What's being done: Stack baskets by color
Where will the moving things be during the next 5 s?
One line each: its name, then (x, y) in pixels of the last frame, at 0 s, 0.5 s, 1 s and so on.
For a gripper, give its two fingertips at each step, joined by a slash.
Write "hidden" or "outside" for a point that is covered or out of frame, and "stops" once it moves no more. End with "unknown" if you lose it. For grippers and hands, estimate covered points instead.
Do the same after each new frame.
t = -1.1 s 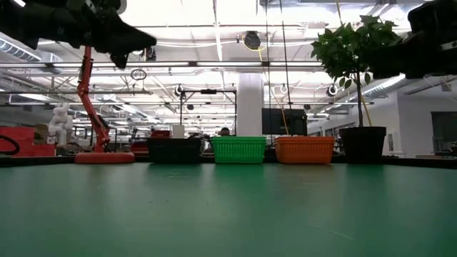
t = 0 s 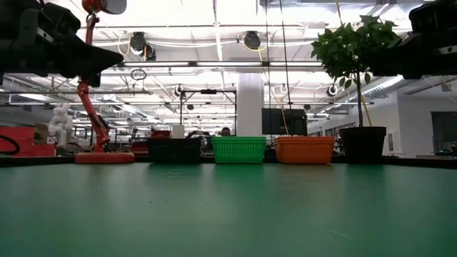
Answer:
robot's left gripper: (121, 55)/(121, 55) (113, 54)/(113, 54) (108, 59)/(108, 59) stops

